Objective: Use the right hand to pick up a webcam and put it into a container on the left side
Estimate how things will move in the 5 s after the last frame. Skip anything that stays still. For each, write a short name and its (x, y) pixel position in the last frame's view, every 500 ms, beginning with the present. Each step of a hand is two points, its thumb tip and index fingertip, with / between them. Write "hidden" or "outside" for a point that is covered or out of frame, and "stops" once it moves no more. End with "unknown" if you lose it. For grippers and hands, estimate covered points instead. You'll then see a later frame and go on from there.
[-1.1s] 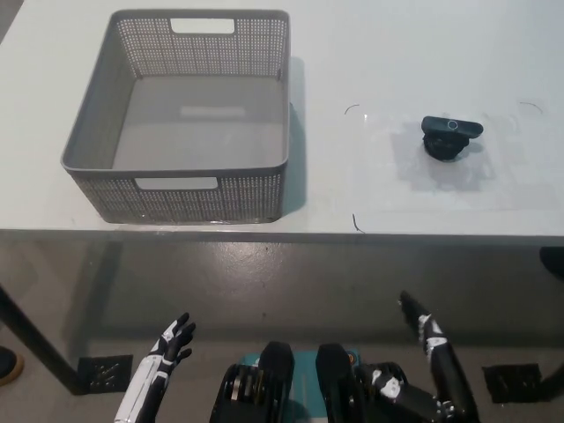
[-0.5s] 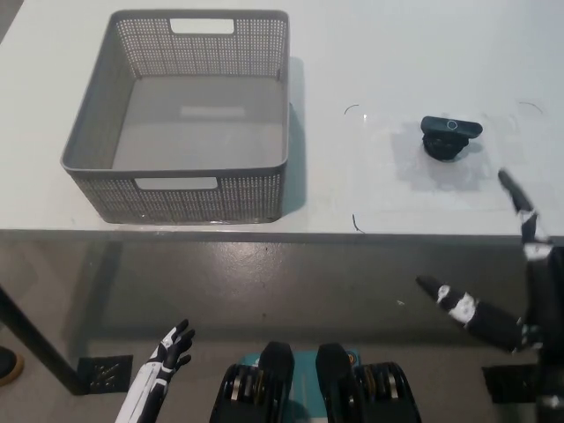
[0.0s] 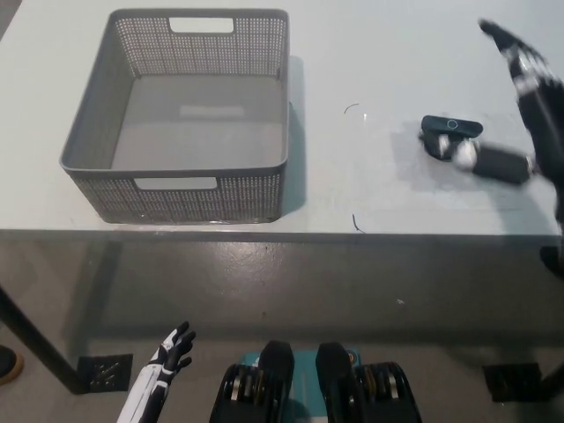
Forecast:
black webcam: (451, 137) (451, 137) (451, 137) (451, 137) (452, 138) (454, 140) (456, 140) (460, 118) (465, 83) hidden hidden
left robot hand: (191, 345)/(187, 323) (191, 346)/(187, 324) (191, 349)/(187, 327) (190, 348)/(186, 326) (189, 346)/(185, 325) (188, 342)/(183, 320) (188, 333)/(182, 312) (187, 327)/(182, 306) stops
right robot hand: (420, 136)/(481, 23) (389, 66)/(425, 0) (414, 81)/(447, 20) (417, 119)/(447, 69) (402, 147)/(426, 102) (410, 156)/(433, 114) (424, 148)/(433, 119) (438, 119)/(436, 99) (442, 85)/(441, 61) outside outside

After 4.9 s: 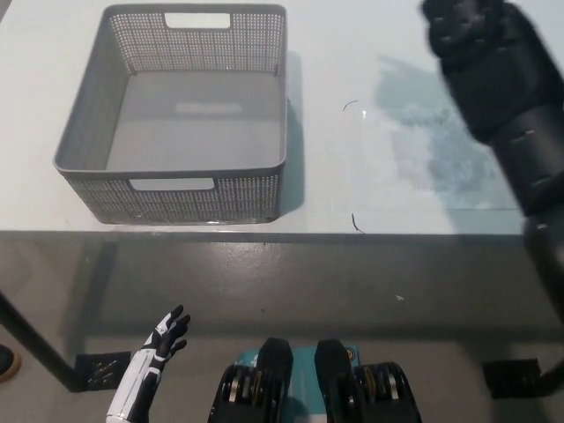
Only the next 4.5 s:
black webcam: hidden hidden (191, 15) (227, 76) (234, 139) (230, 165) stops
left robot hand: (187, 328)/(182, 306) (189, 327)/(184, 306) (190, 324)/(185, 303) (192, 315)/(187, 294) (193, 312)/(189, 290) (193, 314)/(189, 292) (192, 316)/(189, 295) (190, 315)/(187, 293) (188, 287)/(184, 265) (185, 303)/(181, 282)
right robot hand: outside outside (162, 8)/(160, 0) (202, 70)/(200, 37) (208, 88)/(225, 26) outside (345, 0)/(436, 0) (429, 131)/(501, 31) (417, 298)/(464, 208) (402, 338)/(436, 279)

